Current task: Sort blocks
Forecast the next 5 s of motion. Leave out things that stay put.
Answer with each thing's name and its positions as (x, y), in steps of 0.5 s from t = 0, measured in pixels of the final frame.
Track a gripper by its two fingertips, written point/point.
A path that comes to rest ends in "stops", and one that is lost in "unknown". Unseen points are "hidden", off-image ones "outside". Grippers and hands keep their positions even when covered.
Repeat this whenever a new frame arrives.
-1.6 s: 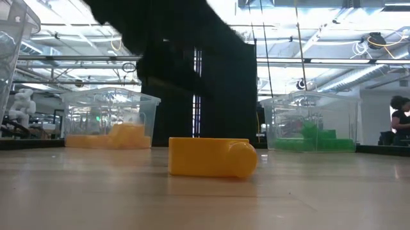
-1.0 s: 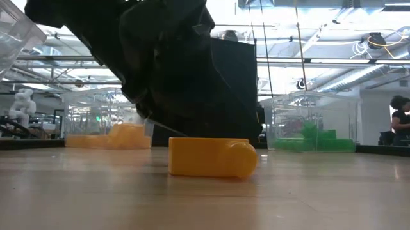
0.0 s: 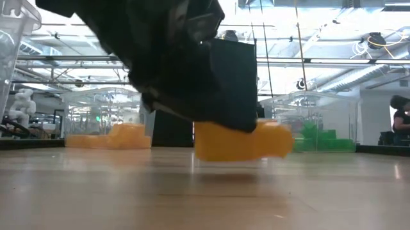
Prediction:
orange toy block: (242, 141) (255, 141) (269, 142) (277, 142) (277, 142) (278, 143) (281, 143) (272, 128) (213, 46) (142, 14) (113, 42)
robot's left gripper: (231, 129)/(232, 128) (239, 84)/(240, 84) (262, 62)/(265, 60) (250, 77)/(269, 66) (272, 102)/(299, 97) (259, 134)/(287, 127) (266, 155)/(282, 151) (285, 135)/(286, 135) (236, 41)/(237, 40) (144, 13)/(145, 13) (105, 46)/(106, 46)

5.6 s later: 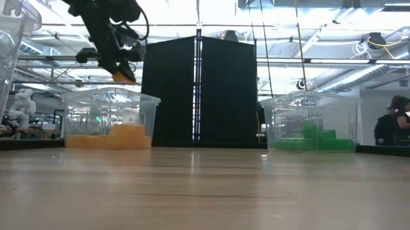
orange toy block: (124, 77) (111, 123) (97, 130) stops
robot's left gripper: (124, 78)/(125, 78) (128, 79)/(139, 77) outside outside outside outside (105, 19)/(91, 0) (102, 40)/(86, 22) (103, 58)/(90, 43) (105, 64)/(94, 48) (105, 64)/(94, 48)
robot's right gripper: outside outside outside outside outside outside outside/(331, 12) (349, 27)/(319, 54) (343, 41)/(316, 63) stops

